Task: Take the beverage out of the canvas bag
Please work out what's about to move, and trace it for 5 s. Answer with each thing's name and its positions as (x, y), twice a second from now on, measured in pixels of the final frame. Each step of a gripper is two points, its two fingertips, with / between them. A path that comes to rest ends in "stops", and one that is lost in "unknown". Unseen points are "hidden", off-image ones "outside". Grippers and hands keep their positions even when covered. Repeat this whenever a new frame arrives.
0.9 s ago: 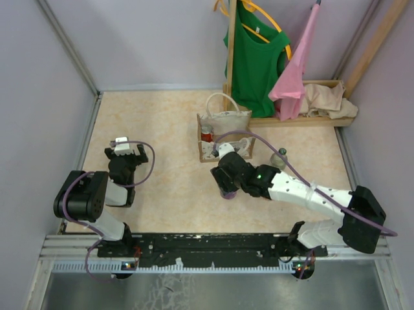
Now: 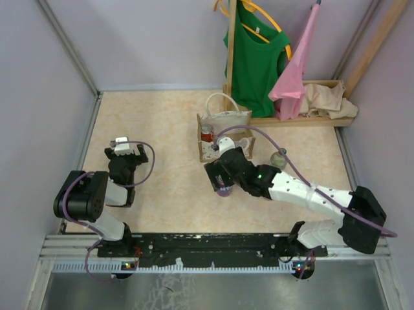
red soda can: (207, 135) hidden (207, 135) (207, 135) (207, 135) (207, 135) (209, 135) (211, 130) (215, 117) (236, 140) (248, 187)
robot's right gripper: (212, 179)/(232, 167) (198, 134)/(215, 125) (210, 124)/(224, 119) (203, 132)/(222, 126) (200, 133)/(219, 126) (200, 131)/(215, 126) (201, 129)/(214, 124) (204, 127)/(216, 119) (209, 107)/(223, 99) (236, 131)/(252, 122) (249, 181)/(263, 174)

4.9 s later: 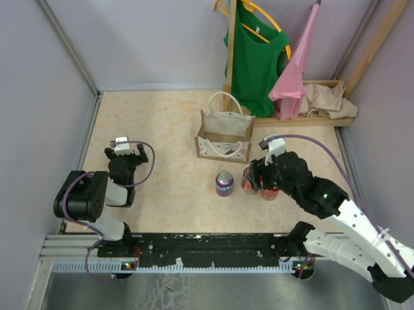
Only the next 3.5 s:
red soda can: (250, 181) (244, 204) (240, 203) stops
robot's right gripper: (249, 174)/(263, 167) (240, 197)/(252, 189) (234, 198)/(247, 191) (231, 199)/(245, 190) (228, 189)/(250, 178) (267, 129)/(294, 132) (316, 113)/(337, 127) (317, 119)/(340, 132)

